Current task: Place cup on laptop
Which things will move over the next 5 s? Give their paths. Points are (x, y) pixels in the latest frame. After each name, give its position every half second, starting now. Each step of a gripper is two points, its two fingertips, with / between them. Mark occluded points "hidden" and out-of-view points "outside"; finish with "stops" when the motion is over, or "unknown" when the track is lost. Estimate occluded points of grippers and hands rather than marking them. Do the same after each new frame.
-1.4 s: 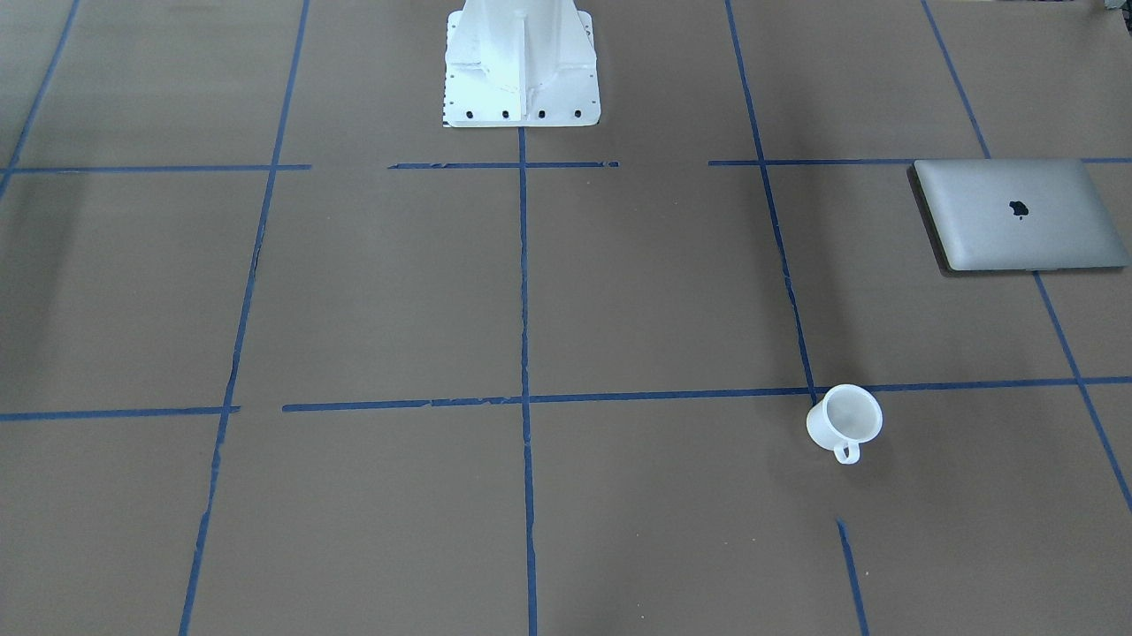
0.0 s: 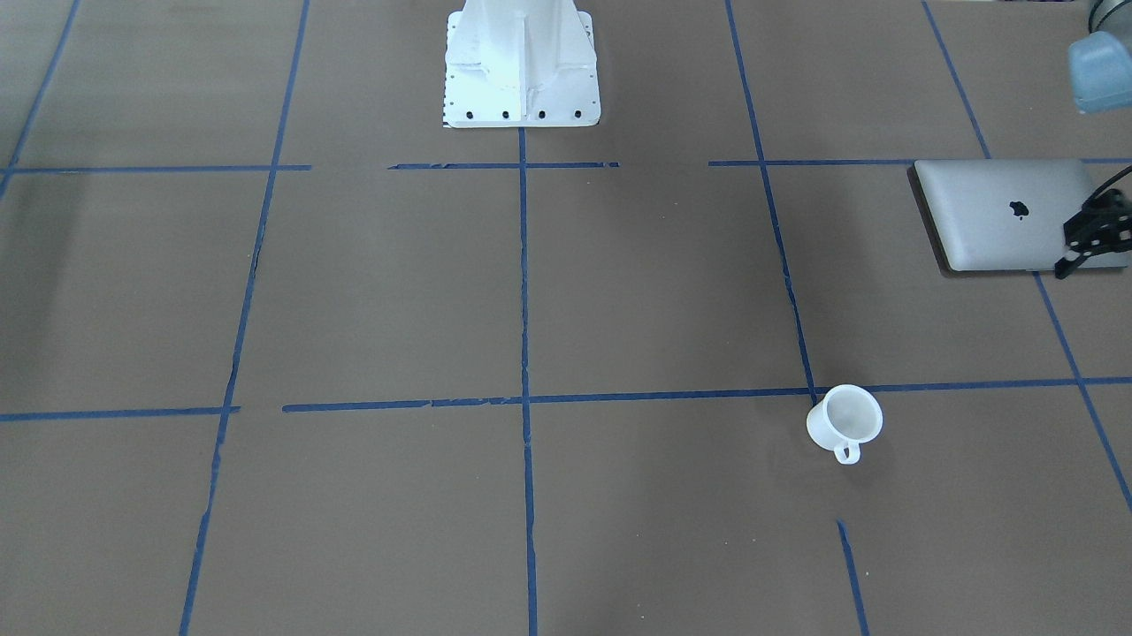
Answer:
white cup: (845, 422) (845, 422) (845, 422) (845, 422) (845, 422) (845, 422) (862, 409) (886, 389) (920, 354) (992, 259) (1018, 229)
robot's left gripper: outside/(1062, 274) (982, 360)/(909, 334) (915, 441)/(845, 425) (884, 463)/(817, 452) (879, 458)/(816, 449) (869, 455)/(821, 449) (852, 453)/(833, 451) (869, 457)/(858, 456) (930, 405)/(918, 405) (1014, 290)/(1002, 289) (1048, 217)/(1039, 217)

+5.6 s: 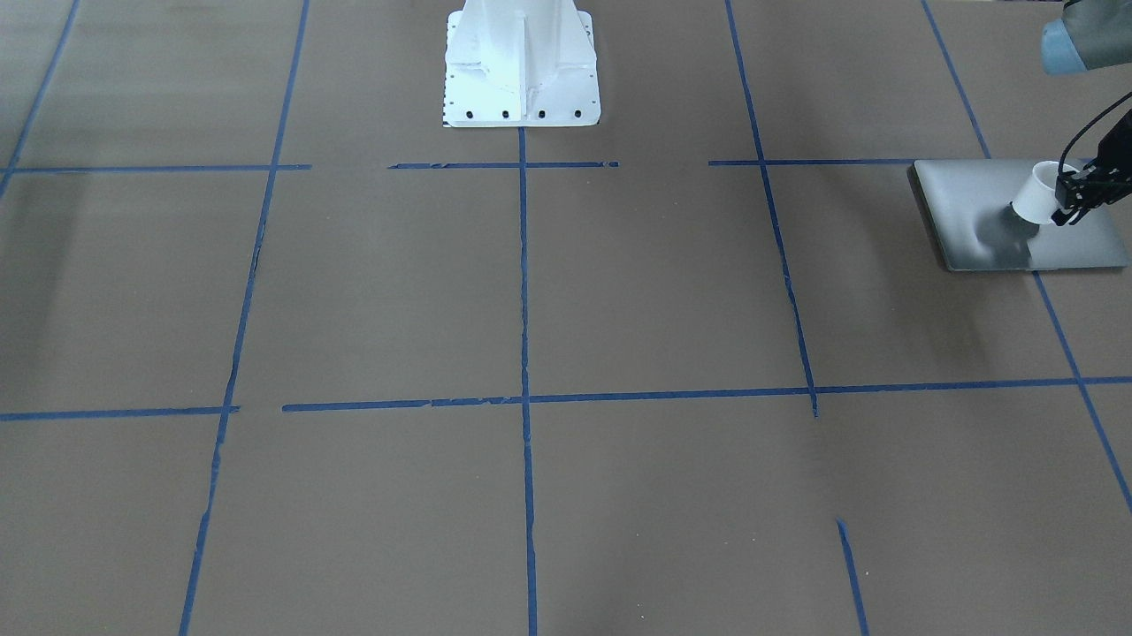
robot's left gripper: (1065, 222)/(1056, 223) (1061, 224)/(1053, 225) (1074, 223)/(1042, 225) (1080, 221)/(1030, 223) (1130, 231)/(1073, 229) outside outside outside outside outside outside

